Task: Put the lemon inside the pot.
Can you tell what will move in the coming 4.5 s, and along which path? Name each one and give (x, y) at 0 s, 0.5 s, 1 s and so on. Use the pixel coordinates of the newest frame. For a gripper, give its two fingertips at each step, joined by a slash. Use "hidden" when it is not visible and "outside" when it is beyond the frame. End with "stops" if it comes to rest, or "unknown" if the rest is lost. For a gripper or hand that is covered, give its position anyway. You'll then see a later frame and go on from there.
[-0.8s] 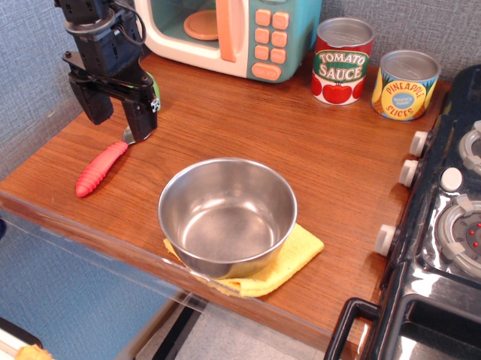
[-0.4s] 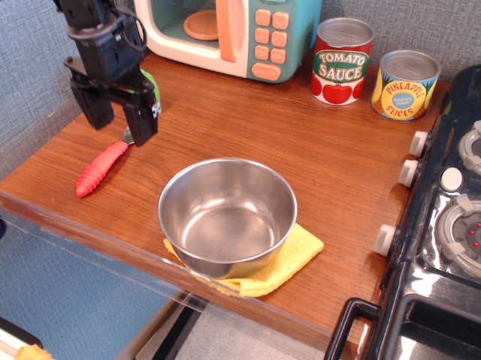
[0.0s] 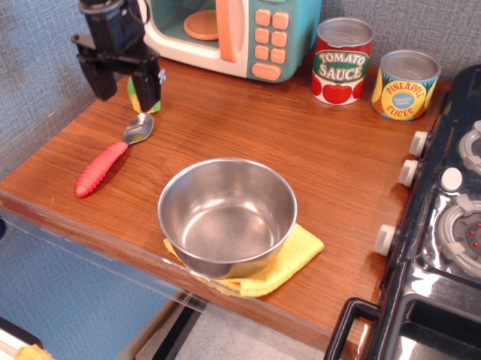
green and yellow toy corn: (144, 91) (144, 91) (144, 91) (156, 64) (179, 68) (201, 123) (213, 180) (224, 226) stops
black robot gripper: (107, 96)/(150, 108) (111, 89)/(153, 101) (124, 97)/(164, 106) (137, 68)/(175, 76) (159, 71)/(195, 83) (181, 121)/(215, 143) (195, 173)/(224, 202) (204, 214)/(233, 251) (182, 172)/(217, 209) (135, 119)/(177, 149)

